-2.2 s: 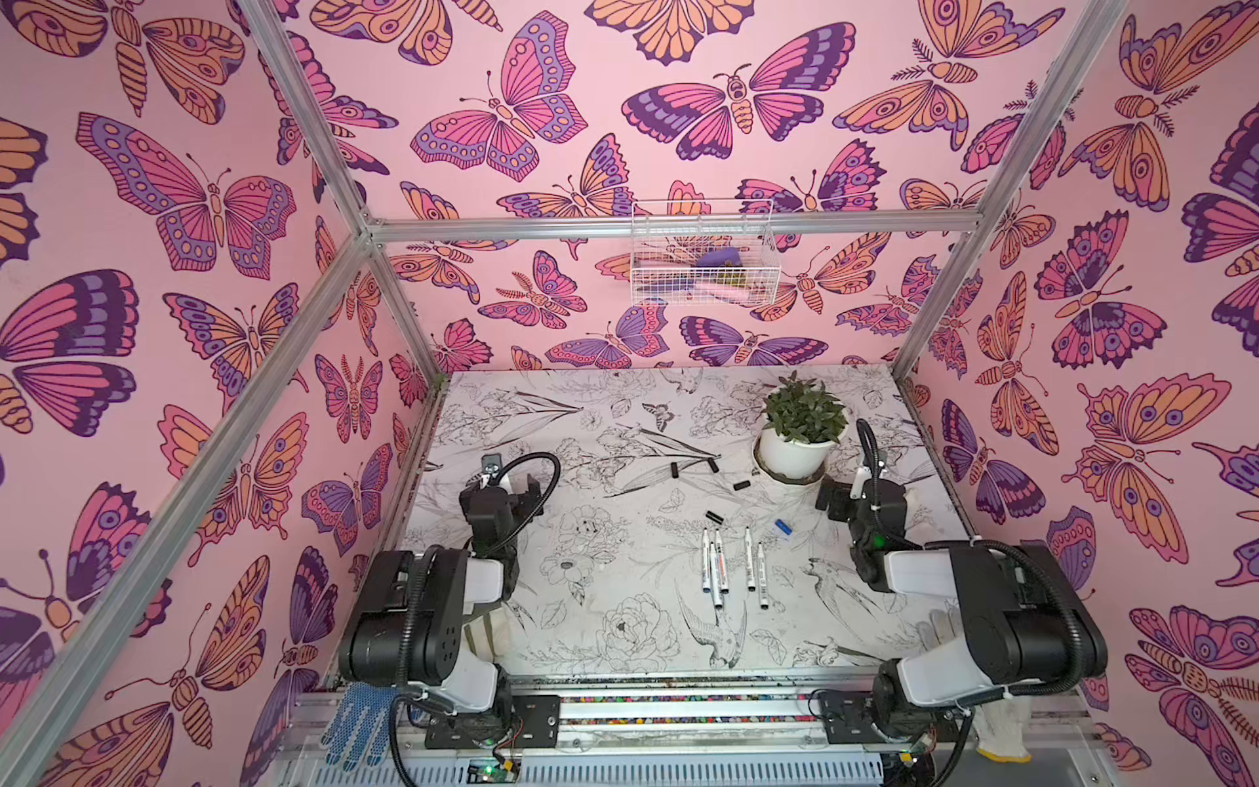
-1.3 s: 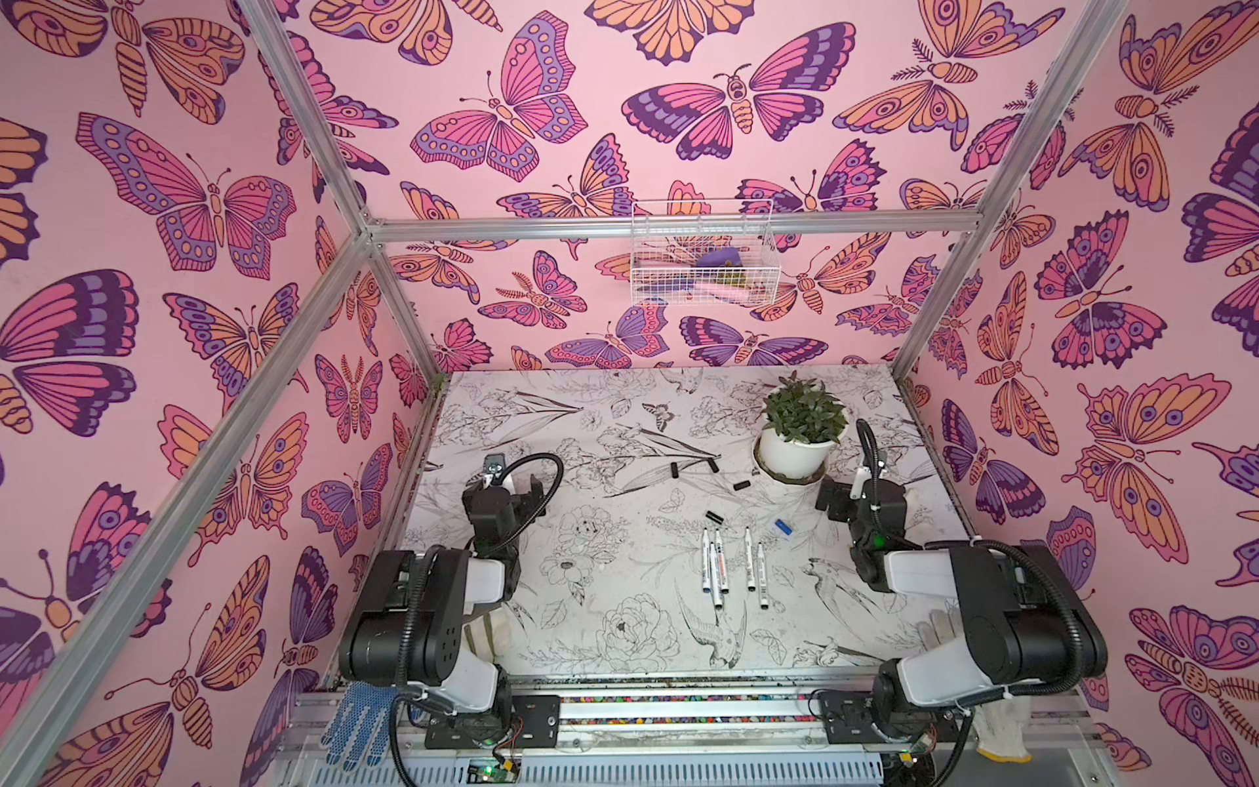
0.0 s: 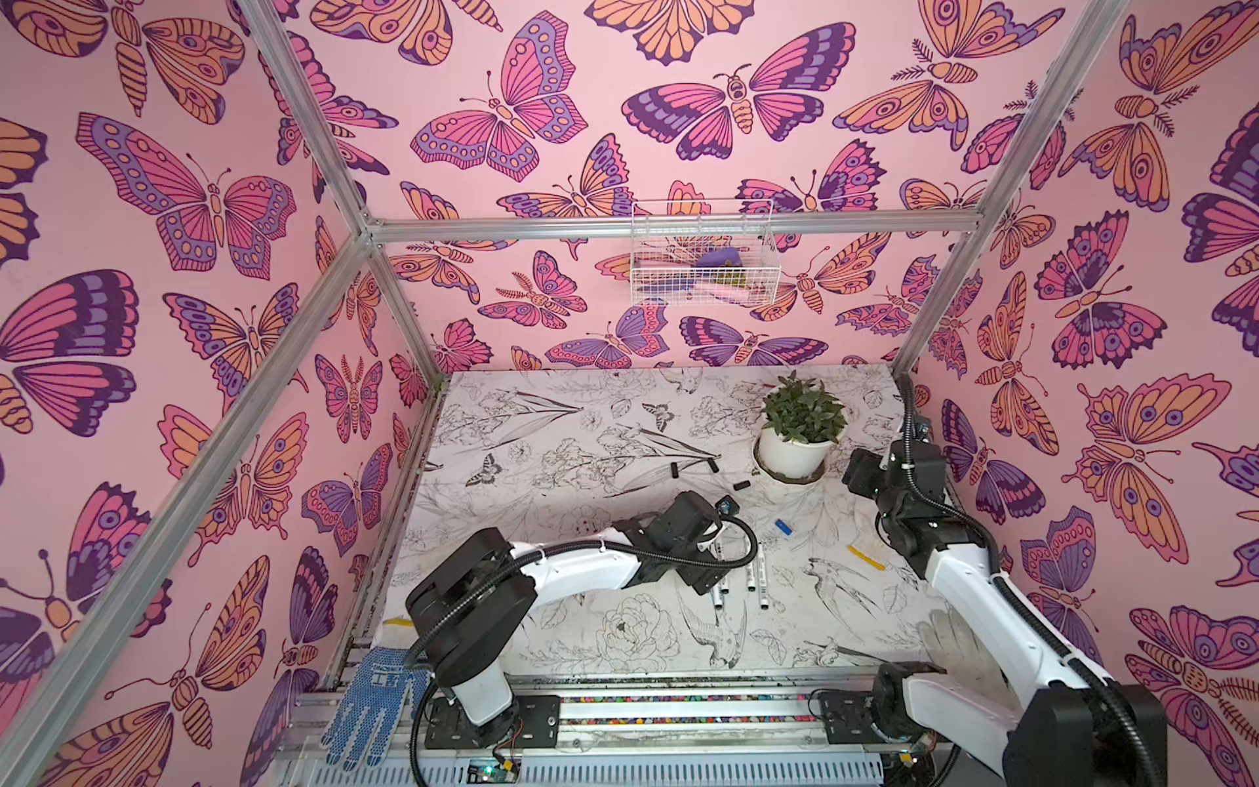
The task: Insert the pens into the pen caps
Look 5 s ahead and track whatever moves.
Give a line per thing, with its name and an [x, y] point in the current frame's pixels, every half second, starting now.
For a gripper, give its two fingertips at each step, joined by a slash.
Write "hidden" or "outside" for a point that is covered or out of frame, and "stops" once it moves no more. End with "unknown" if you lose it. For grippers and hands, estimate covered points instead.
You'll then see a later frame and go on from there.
white marker with black ends: [716, 576] [734, 574] [747, 572] stops
white marker with black ends: [722, 561] [739, 560] [751, 558] stops
white marker with black ends: [749, 559] [756, 559] [765, 559] [779, 559] stops
white marker with black ends: [763, 575] [768, 576] [778, 576] [794, 576] [807, 576] [816, 576] stops
left gripper: [700, 573]/[722, 569] [702, 571]/[718, 566] [695, 566]/[708, 561] [677, 556]/[687, 550] [687, 520]/[694, 515] [699, 512]/[708, 508] [700, 511]/[711, 507] [700, 510]/[712, 506] [704, 502]/[717, 499] stops
right gripper: [852, 456]/[885, 460] [852, 459]/[885, 463] [853, 460]/[886, 464] [857, 459]/[889, 463] [758, 468]/[769, 487] [720, 472]/[725, 491] [715, 471]/[719, 490] [714, 470]/[718, 488] [714, 469]/[718, 488] [714, 468]/[718, 488] [727, 465]/[734, 485]

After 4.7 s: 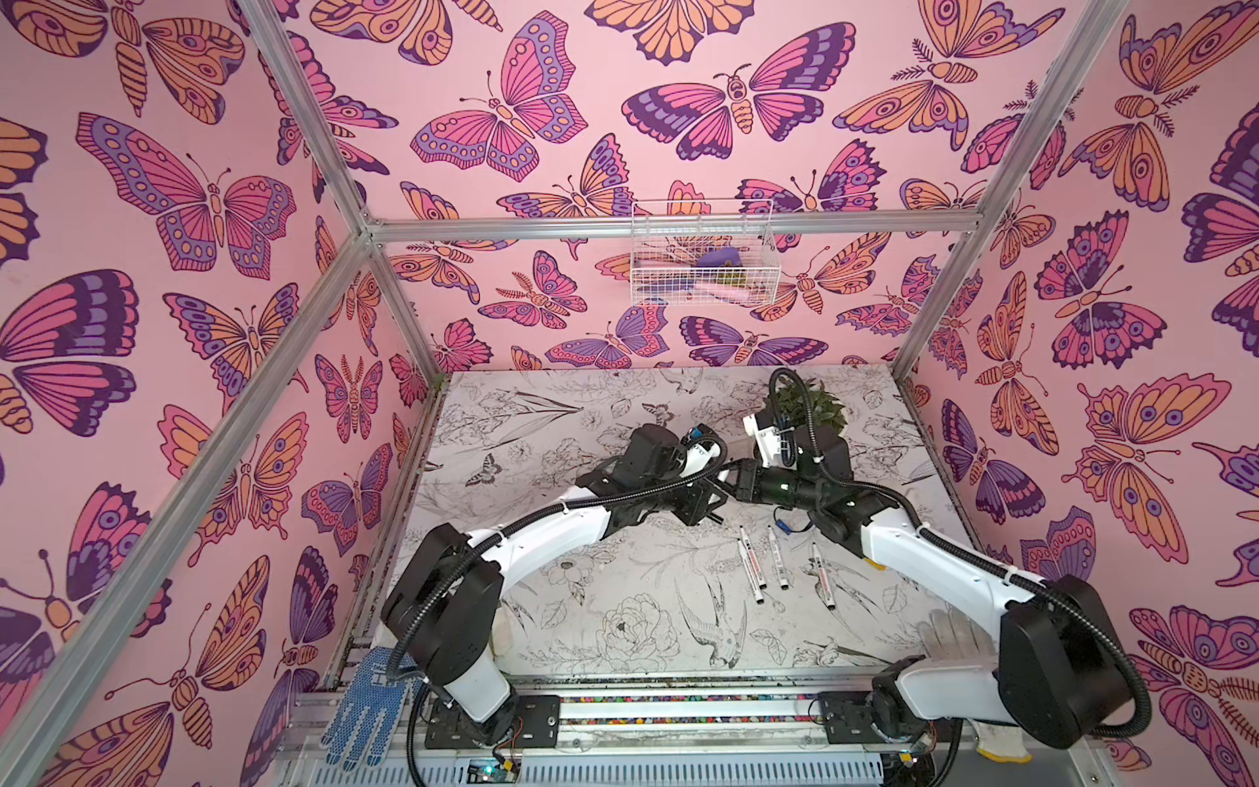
left gripper: [706, 502]/[722, 500] [696, 494]/[708, 490] [685, 494]/[694, 490] stops
right gripper: [714, 468]/[718, 488] [738, 462]/[748, 482] [763, 512]/[777, 527] [763, 515]/[778, 530] [764, 511]/[782, 525] [766, 502]/[785, 517] stops

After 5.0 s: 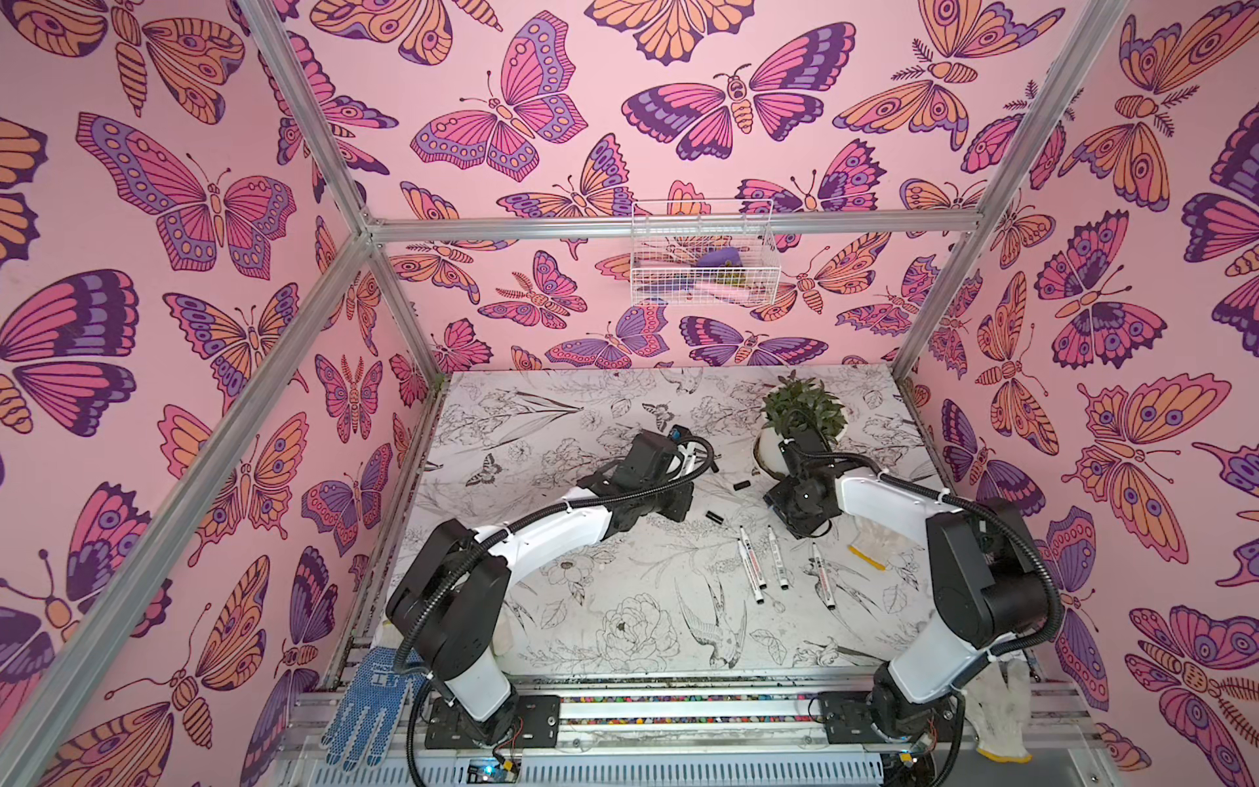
blue pen cap: hidden [779, 508] [779, 508] [781, 514] hidden [775, 517] [766, 493] [753, 460] hidden hidden hidden
left gripper: [685, 496]/[694, 492] [685, 498]/[694, 494] [685, 498]/[694, 494] [690, 504]/[702, 500] [692, 504]/[704, 500] [694, 504]/[705, 500] [699, 505]/[710, 503] stops
right gripper: [769, 498]/[785, 514] [769, 492]/[783, 514] [775, 498]/[785, 514] [775, 506]/[785, 517] [768, 507]/[778, 517] [766, 509]/[777, 519] [759, 483]/[769, 495] [745, 449]/[752, 463] [732, 451]/[738, 465] stops

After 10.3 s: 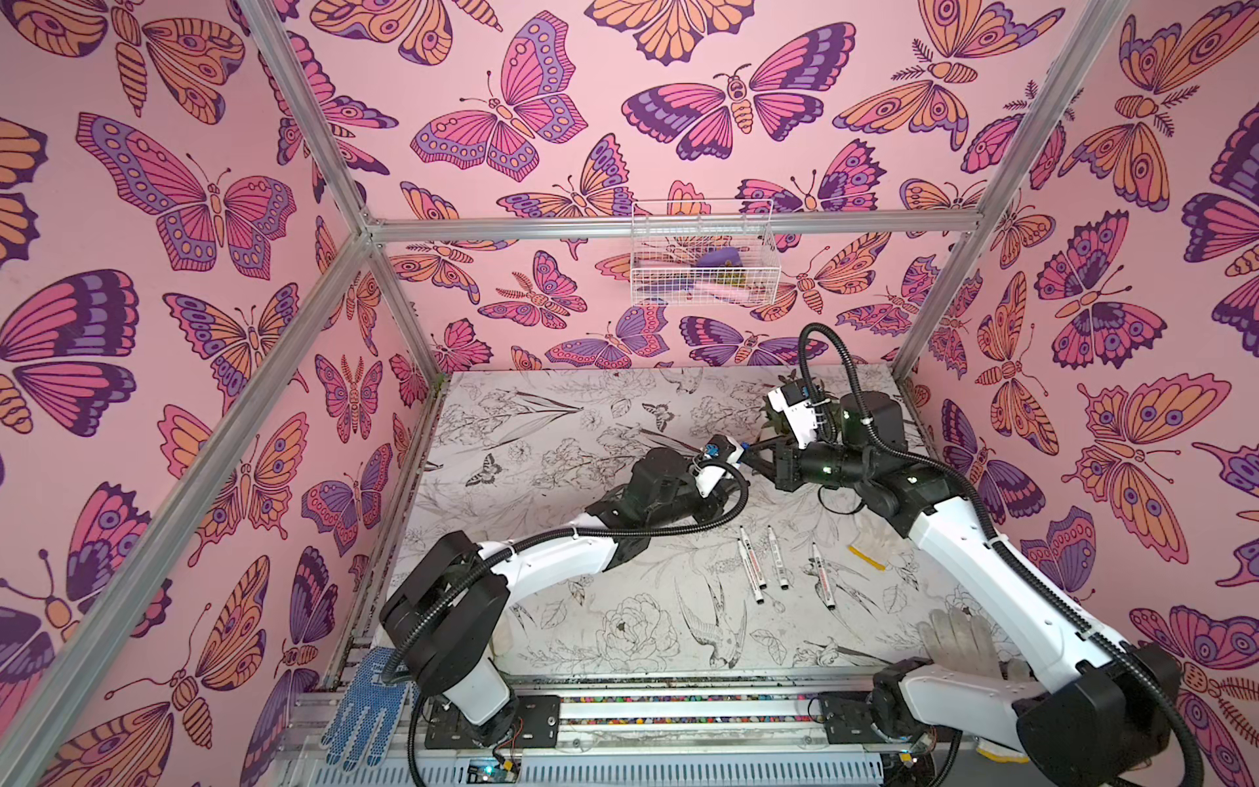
white marker with blue tip: [724, 484] [724, 484] [722, 484] [722, 486] [721, 487] [714, 495] [700, 512] [695, 520] [694, 521] [702, 510] [709, 508]
blue pen cap: [742, 451] [740, 453] [736, 454] [736, 454] [734, 457] [725, 469] [708, 494] [702, 506] [700, 508] [713, 489] [722, 486]
left gripper: [716, 490]/[730, 494] [716, 490]/[730, 494] [714, 491]/[728, 495] [714, 492]/[728, 496] [713, 493]/[727, 497] [707, 500]/[720, 504] [694, 515]/[706, 519] [689, 523]/[701, 527] [689, 523]/[700, 527] [696, 514]/[710, 518] [701, 513]/[717, 517]
right gripper: [744, 447]/[744, 456] [742, 449]/[742, 458] [738, 450]/[738, 460] [739, 446]/[739, 457] [737, 448]/[737, 459] [728, 461]/[729, 471] [708, 486]/[712, 498] [700, 498]/[706, 510] [698, 500]/[704, 512] [712, 476]/[718, 488] [722, 473]/[727, 484]

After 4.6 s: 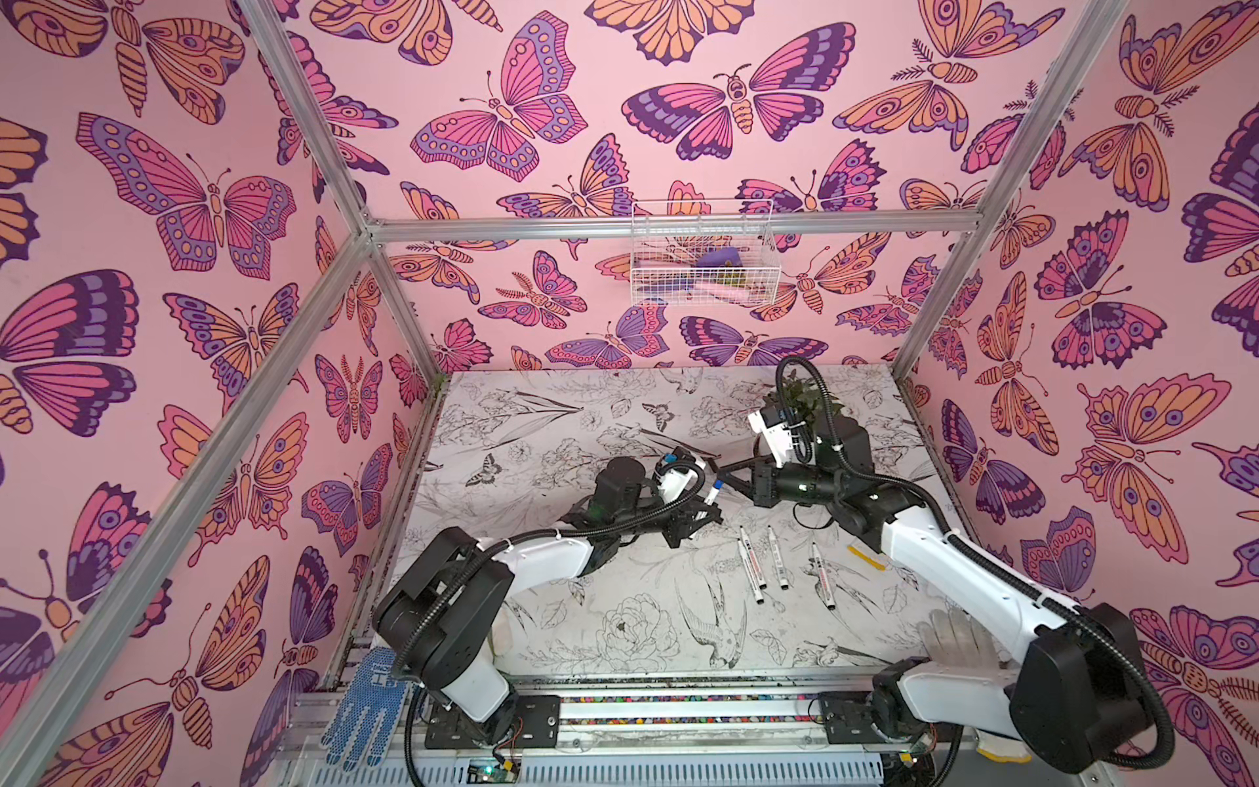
white marker with blue tip: [704, 508] [710, 508] [702, 500] [698, 484] [703, 481] [705, 478] [702, 479] [698, 480] [698, 482] [692, 478] [687, 478]
blue pen cap: [716, 484] [724, 486] [714, 474] [710, 458] [715, 455] [717, 453] [715, 454] [712, 454] [710, 462] [704, 455] [698, 453]
left gripper: [698, 512]/[712, 515] [702, 514]/[718, 517] [696, 508]/[710, 512] [690, 494]/[702, 498] [693, 491]/[704, 494] [694, 488]/[706, 492] [692, 488]/[704, 492] [690, 488]/[702, 492] [690, 488]/[702, 492] [687, 483]/[700, 486] [683, 481]/[697, 483]
right gripper: [716, 470]/[722, 482] [724, 474]/[728, 484] [714, 468]/[718, 478] [712, 451]/[714, 460] [716, 445]/[720, 455] [719, 441]/[723, 451] [716, 444]/[720, 454] [712, 447]/[716, 456] [710, 453]/[714, 466] [705, 448]/[709, 461] [699, 447]/[703, 459]

